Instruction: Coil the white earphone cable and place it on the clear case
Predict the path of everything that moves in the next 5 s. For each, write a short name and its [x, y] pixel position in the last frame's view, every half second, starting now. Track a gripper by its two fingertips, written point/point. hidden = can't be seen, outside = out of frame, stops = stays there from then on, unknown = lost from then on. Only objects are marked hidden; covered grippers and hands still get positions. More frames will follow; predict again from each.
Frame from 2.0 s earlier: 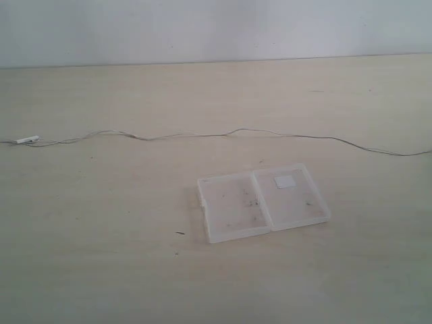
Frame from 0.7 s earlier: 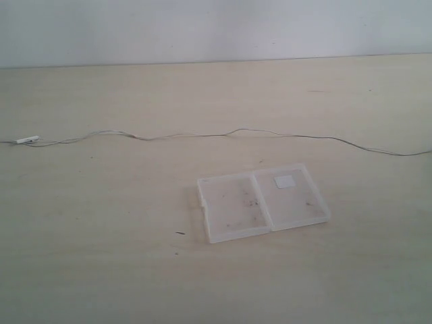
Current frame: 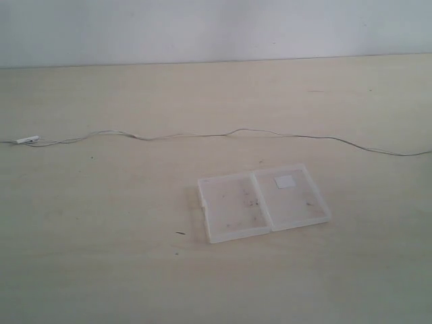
white earphone cable: [209, 136] [209, 136] [209, 136] [209, 136] [209, 136] [209, 136] [209, 136] [209, 136] [215, 121] [233, 89] [269, 82]
robot's right gripper: outside outside outside [369, 29]/[369, 29] [270, 98]/[270, 95] [261, 126]/[259, 103] [259, 140]/[257, 117] [258, 140]/[257, 130] [273, 95]/[273, 94] outside outside

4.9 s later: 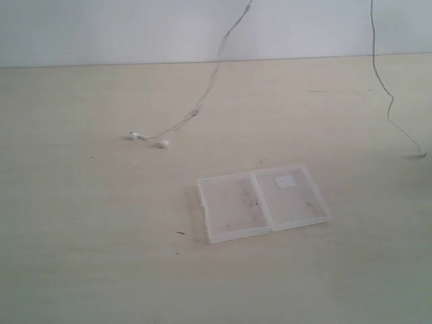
white earphone cable: [260, 81] [304, 86] [323, 99] [321, 101] [306, 95] [306, 97] [305, 97] [303, 97] [302, 98] [302, 100] [296, 101]
robot's left gripper: outside outside outside outside outside outside outside outside outside [46, 2]/[59, 7] [204, 27]/[228, 52]

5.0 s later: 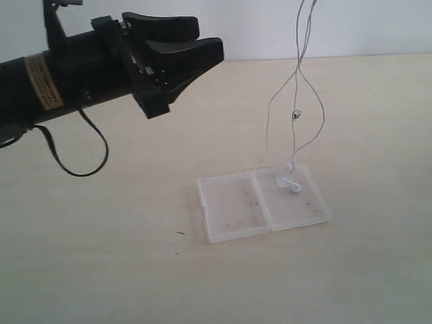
white earphone cable: [296, 101] [293, 101] [292, 101] [293, 102] [294, 102] [293, 102] [293, 101] [293, 100] [280, 100] [255, 89] [231, 59]
robot's left gripper: [204, 27]/[228, 52] [273, 31]/[308, 64] [278, 14]/[321, 31] [289, 18]/[324, 32] [293, 20]/[320, 30] [291, 20]/[318, 30] [291, 30]/[315, 40] [304, 35]/[306, 35] [299, 31]/[300, 32] outside outside
robot's right gripper: outside outside outside outside outside outside outside outside outside outside [387, 17]/[387, 17]

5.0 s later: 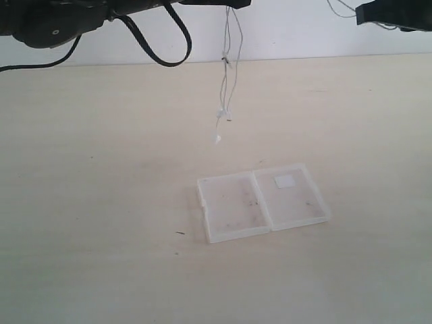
white earphone cable: [231, 59] [227, 70] [248, 61] [235, 75] [251, 85] [246, 77] [244, 74] [244, 73] [243, 74] [246, 72] [238, 73]
robot's right gripper: [387, 17]/[387, 17] [351, 8]/[390, 7] [377, 31]/[415, 32] [323, 47]/[361, 37] [283, 59]/[326, 43] [251, 77]/[300, 49] [229, 80]/[281, 52] [216, 97]/[264, 68] [210, 91]/[257, 64] [214, 83]/[250, 63] [212, 80]/[240, 64]

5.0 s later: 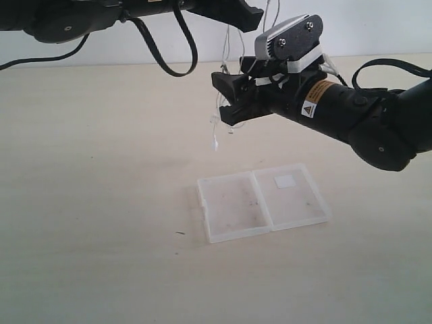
white earphone cable: [238, 73] [246, 74] [259, 78] [275, 84] [292, 92] [297, 114] [308, 134] [302, 142] [293, 136] [285, 130] [288, 146]
robot's left gripper: outside outside outside outside outside outside/[222, 11] [195, 14]/[222, 53] [205, 16]/[231, 58] [201, 18]/[227, 60] [197, 20]/[222, 62] [186, 11]/[193, 22]
robot's right gripper: [212, 80]/[240, 64] [226, 75]/[228, 74] [242, 78]/[243, 77] [265, 87]/[266, 86] [302, 76]/[304, 75] [287, 98]/[288, 96] [298, 136]/[299, 134] [288, 148]/[289, 147] [292, 151]/[292, 149] [282, 132]/[282, 130] [282, 142]/[282, 140]

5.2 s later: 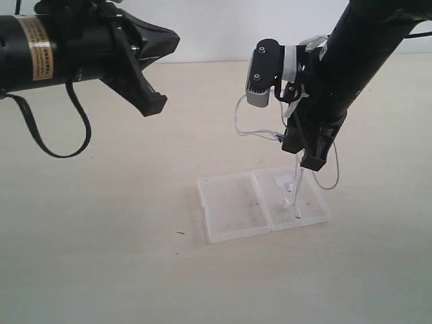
white earphone cable: [289, 153] [289, 158] [283, 165] [276, 173] [270, 180] [268, 193] [267, 200] [263, 199] [261, 197] [261, 196] [260, 200]
robot's left gripper: [177, 38]/[177, 39] [114, 102]/[114, 102] [39, 131]/[39, 132] [34, 133]/[35, 133] [35, 135]/[36, 136] stops
robot's right gripper: [287, 149]/[287, 147] [286, 155]/[287, 154] [284, 162]/[284, 160] [284, 168]/[284, 166] [275, 180]/[275, 178] [281, 205]/[278, 196] [285, 217]/[276, 183] [273, 198]/[270, 157] [267, 197]/[268, 158] [273, 196]/[277, 147] [278, 214]/[284, 158]

